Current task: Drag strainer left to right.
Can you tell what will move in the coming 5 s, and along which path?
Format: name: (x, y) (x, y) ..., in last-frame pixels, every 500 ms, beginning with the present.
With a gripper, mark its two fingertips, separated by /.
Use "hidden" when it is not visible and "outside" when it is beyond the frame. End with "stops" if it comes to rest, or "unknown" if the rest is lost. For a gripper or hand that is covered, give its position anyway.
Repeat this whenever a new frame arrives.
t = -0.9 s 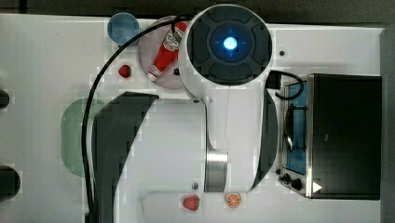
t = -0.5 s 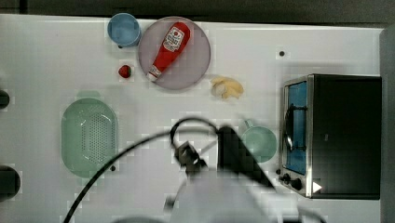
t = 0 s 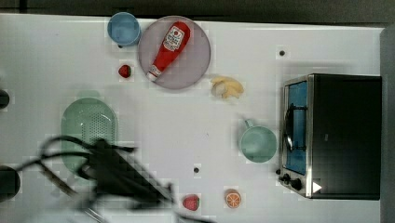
green oval strainer: (90, 137) (90, 137) (90, 137) (90, 137) (90, 139) (92, 141) (106, 141) (127, 140) (152, 136) (180, 133) (196, 137)
gripper: (160, 193)/(122, 157) (102, 176)/(75, 151) (84, 162)/(71, 133) (84, 156)/(80, 129) (105, 165)/(103, 139) (113, 159)/(113, 135) (120, 149)/(121, 124) (148, 153)/(150, 129) (171, 147)/(174, 121) (199, 143)/(202, 118) (214, 147)/(215, 122)

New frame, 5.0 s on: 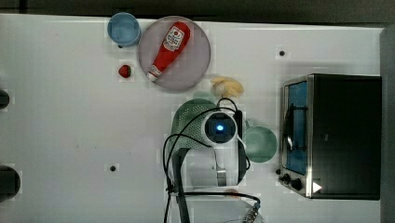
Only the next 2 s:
green oval strainer: (197, 137) (209, 139) stops
gripper: (214, 147)/(216, 122) (222, 150)/(223, 125) (225, 149)/(217, 121) (229, 158)/(208, 120) (234, 176)/(205, 136)

